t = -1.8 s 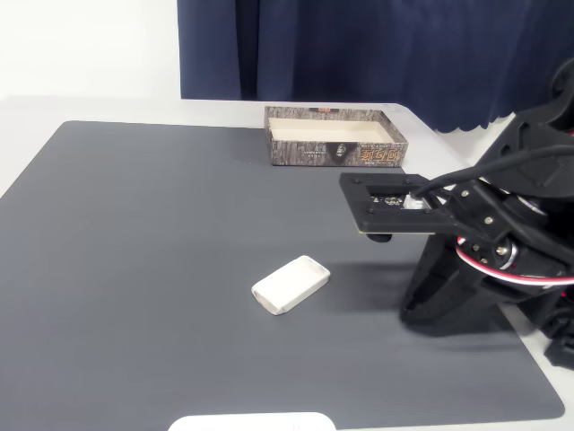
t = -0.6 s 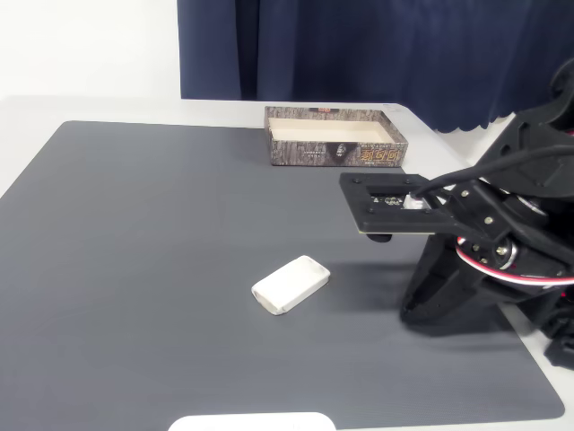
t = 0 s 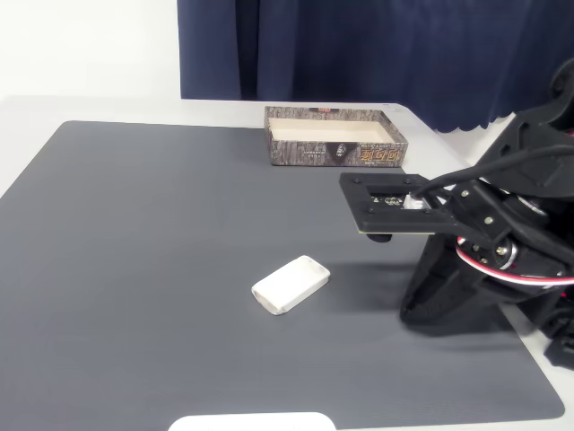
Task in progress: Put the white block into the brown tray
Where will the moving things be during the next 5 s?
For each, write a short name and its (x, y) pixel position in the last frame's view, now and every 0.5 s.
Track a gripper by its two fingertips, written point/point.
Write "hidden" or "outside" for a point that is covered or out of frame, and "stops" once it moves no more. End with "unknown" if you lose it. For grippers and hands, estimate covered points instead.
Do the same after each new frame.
gripper: (428, 323)/(428, 323) (428, 323)/(428, 323) (428, 323)/(428, 323) (426, 317)/(426, 317) (381, 259)/(381, 259) (316, 259)/(316, 259) (288, 264)/(288, 264) (296, 256)/(296, 256) (286, 255)/(315, 277) (290, 260)/(332, 290) (276, 271)/(317, 299)

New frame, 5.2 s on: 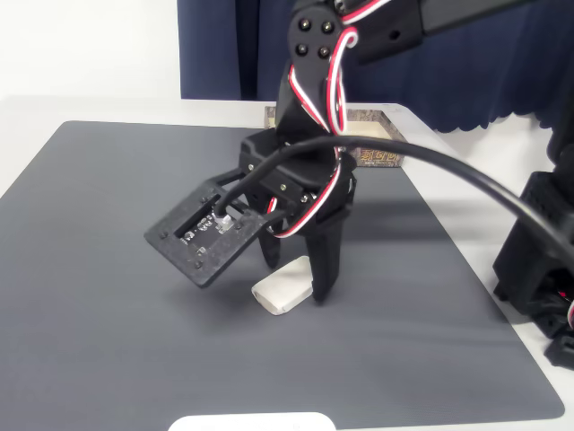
white block: (291, 285) (291, 285) (291, 285) (293, 286) (291, 255) (304, 172) (326, 119) (326, 124) (326, 128) stops
gripper: (274, 272)/(314, 300) (267, 273)/(306, 302) (270, 276)/(307, 303) (278, 284)/(306, 303) (280, 267)/(300, 282) (284, 152)/(293, 167) (326, 97)/(328, 106) (323, 100)/(324, 109) (322, 126)/(325, 135) (324, 129)/(328, 138) (325, 132)/(327, 141)

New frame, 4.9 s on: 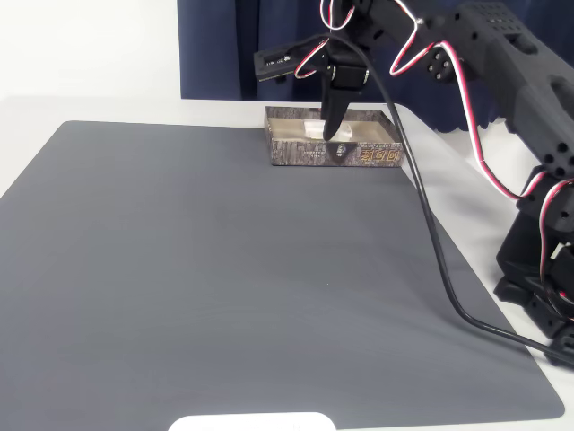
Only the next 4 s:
gripper: (325, 129)/(327, 138) (318, 131)/(321, 150) (316, 96)/(316, 104) (349, 119)/(349, 119) (386, 238)/(386, 238) (395, 274)/(395, 274) (392, 298)/(392, 298) (402, 308)/(402, 308) (421, 312)/(421, 312)

